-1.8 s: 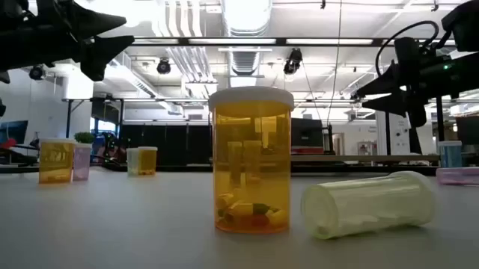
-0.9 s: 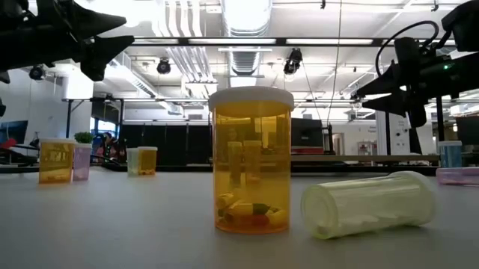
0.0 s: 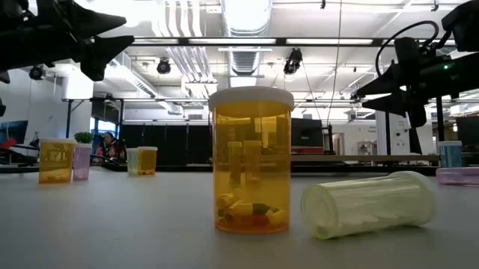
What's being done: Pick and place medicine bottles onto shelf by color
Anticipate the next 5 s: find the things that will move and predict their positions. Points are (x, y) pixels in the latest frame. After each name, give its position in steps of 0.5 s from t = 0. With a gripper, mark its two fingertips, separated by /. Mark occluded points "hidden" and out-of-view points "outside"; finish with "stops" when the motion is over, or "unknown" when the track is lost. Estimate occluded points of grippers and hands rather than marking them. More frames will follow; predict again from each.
robot's left gripper: (136, 45)/(130, 30) (136, 45)/(130, 30) (136, 45)/(130, 30) (136, 45)/(130, 30) (136, 45)/(130, 30) (133, 31)/(126, 14) (149, 19)/(147, 0) (196, 63)/(201, 48) (227, 109)/(233, 97) (229, 127)/(230, 124) (232, 145)/(232, 148)

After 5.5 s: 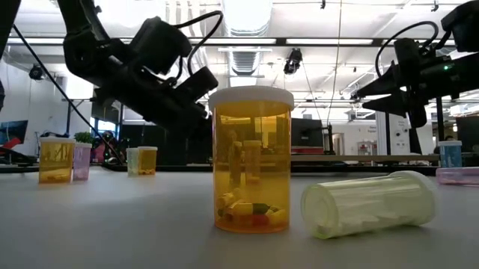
blue pill bottle with red pills: (235, 164) (236, 164) (255, 139) (275, 121) (302, 137) (323, 138) (313, 145) (304, 154) (299, 162) (303, 156) (311, 149)
robot's left gripper: (236, 151)/(239, 156) (239, 147)/(241, 149) (256, 118)/(259, 119) (277, 93)/(281, 92) (303, 121)/(308, 122) (320, 120)/(326, 121) (308, 134)/(315, 134) (300, 142)/(307, 142) (295, 150)/(302, 150) (300, 149)/(306, 151) (311, 129)/(317, 130)

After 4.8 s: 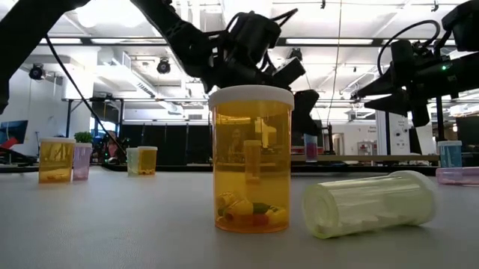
blue pill bottle with red pills: (311, 146) (309, 155) (305, 162) stops
robot's left gripper: (310, 131)/(316, 132) (308, 139)/(315, 140) (303, 151)/(309, 152) (304, 149)/(310, 151) (302, 148)/(313, 151) (290, 136)/(301, 139) (293, 129)/(298, 132) (295, 129)/(300, 134) (295, 134)/(300, 139) (301, 148)/(307, 155) (302, 149)/(306, 153)

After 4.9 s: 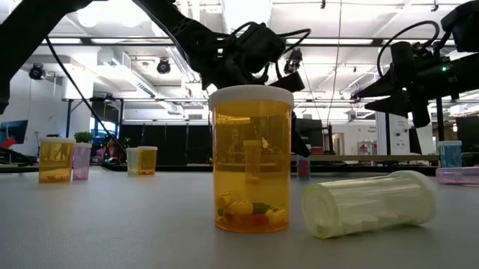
blue pill bottle with red pills: (303, 162) (303, 162) (309, 137) (292, 127) (289, 124) (294, 125) (302, 129) (313, 134) (323, 146) (331, 157) (331, 162)
robot's left gripper: (301, 148)/(306, 154) (303, 148)/(306, 151) (307, 125)/(310, 126) (289, 116)/(293, 117) (284, 118)/(287, 119) (292, 118)/(294, 119) (301, 120)/(302, 121) (313, 112)/(315, 113) (323, 122)/(326, 123) (328, 148)/(332, 149) (328, 151)/(333, 152)

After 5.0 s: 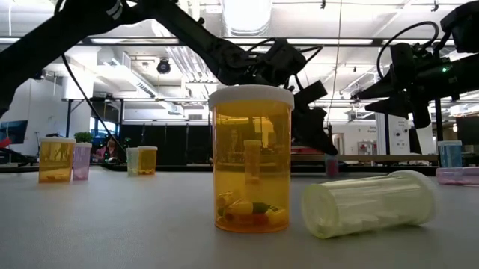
robot's left gripper: (328, 151)/(333, 152) (313, 109)/(320, 107) (257, 74)/(260, 64) (240, 71)/(245, 55) (239, 75)/(242, 60) (243, 65)/(246, 50) (242, 66)/(246, 54) (239, 70)/(244, 59) stops
robot's right gripper: (359, 112)/(366, 120) (359, 112)/(366, 121) (359, 112)/(366, 121) (355, 97)/(361, 107) (362, 84)/(370, 94) (354, 73)/(361, 83) (344, 96)/(354, 101) (338, 120)/(354, 124) (327, 129)/(342, 132) (322, 141)/(336, 143) (320, 154)/(332, 154)

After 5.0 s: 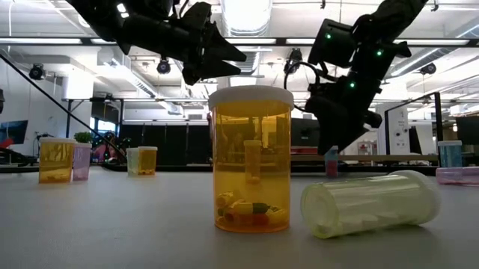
blue pill bottle with red pills: (331, 162) (331, 162) (325, 156) (297, 132) (282, 138) (279, 140) stops
robot's right gripper: (320, 154)/(332, 154) (321, 151)/(329, 152) (321, 150)/(328, 151) (286, 113)/(292, 114) (282, 134)/(288, 133) (276, 139)/(282, 139) (272, 137)/(278, 138) (273, 139)/(279, 139) (274, 141)/(281, 141) (276, 135)/(285, 135) (314, 119)/(322, 119)

